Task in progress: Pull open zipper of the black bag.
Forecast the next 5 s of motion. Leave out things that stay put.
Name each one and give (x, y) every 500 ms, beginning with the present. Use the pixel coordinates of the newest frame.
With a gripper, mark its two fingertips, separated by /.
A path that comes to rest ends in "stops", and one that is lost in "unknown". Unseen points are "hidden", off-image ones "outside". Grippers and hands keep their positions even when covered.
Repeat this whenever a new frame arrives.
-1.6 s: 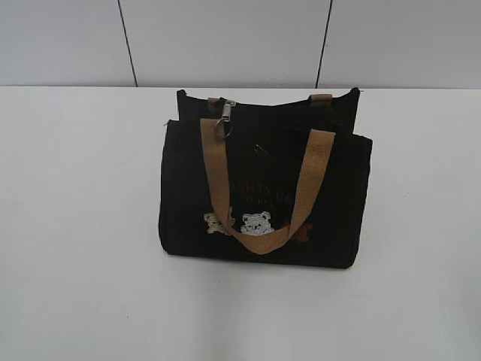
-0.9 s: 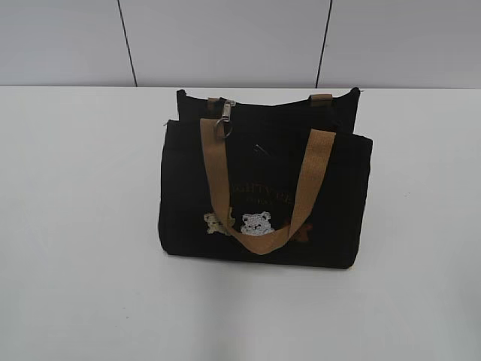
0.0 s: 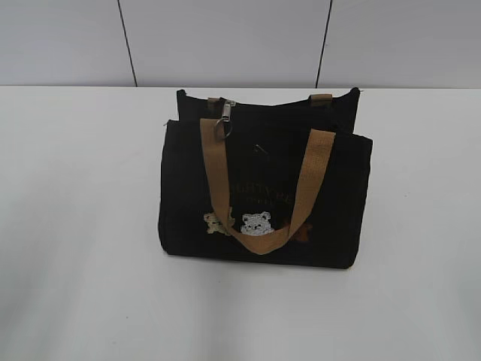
robot's left gripper: outside (64, 128)/(85, 150) (114, 148)/(132, 169) (154, 162)/(168, 183) (177, 190)/(190, 209) (184, 197)/(185, 199) stops
robot's right gripper: outside outside outside outside outside outside outside outside outside (424, 210)/(448, 176) (310, 162)/(328, 133)

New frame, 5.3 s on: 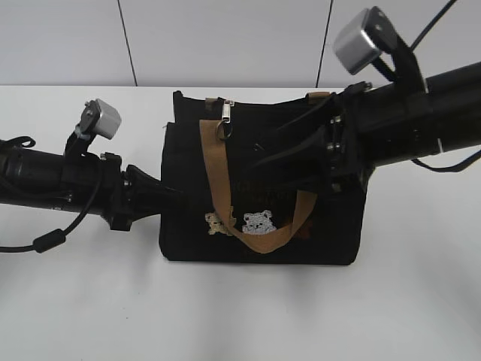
robot's right gripper: (252, 171)/(267, 141) (210, 170)/(228, 142) (203, 157)/(224, 134) (202, 161)/(223, 138) (208, 173)/(227, 148) (212, 164)/(233, 142) (210, 154)/(230, 135) (210, 152)/(226, 135) (204, 152)/(219, 135) (205, 164)/(219, 147) (214, 171)/(228, 153)

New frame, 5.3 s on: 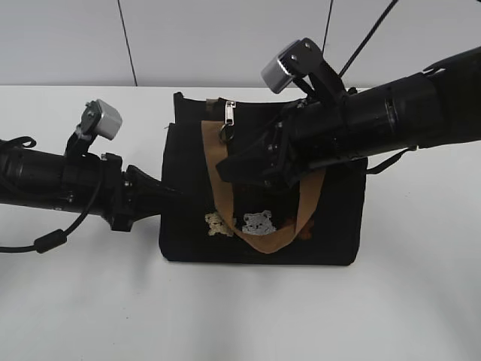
silver zipper pull with ring: (228, 122) (228, 121) (227, 119) (227, 118) (228, 117) (229, 117) (231, 115) (232, 113) (267, 100) (303, 87) hidden
robot's right gripper: (218, 170)/(233, 152) (222, 165)/(238, 147) (221, 147)/(239, 132) (214, 150)/(231, 136) (209, 150)/(226, 134) (205, 150)/(222, 134) (214, 145)/(228, 133) (230, 129)/(231, 128) (253, 79)/(253, 79) (299, 74)/(299, 74) (369, 49)/(369, 49)

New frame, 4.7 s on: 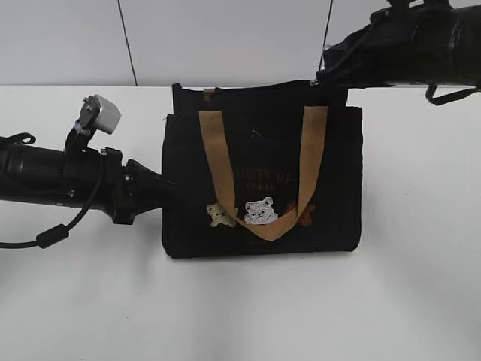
robot's left gripper: (184, 193)/(185, 194) (184, 195)/(184, 196) (173, 188)/(186, 201) (140, 143)/(162, 156) (124, 136)/(148, 147) (74, 143)/(104, 156) outside/(9, 170) outside stops
robot's right gripper: (328, 58)/(328, 58) (366, 53)/(366, 53) (304, 58)/(341, 41) (286, 49)/(327, 28) (274, 156)/(302, 125) (326, 190)/(357, 159) (385, 215)/(420, 182) outside outside stops

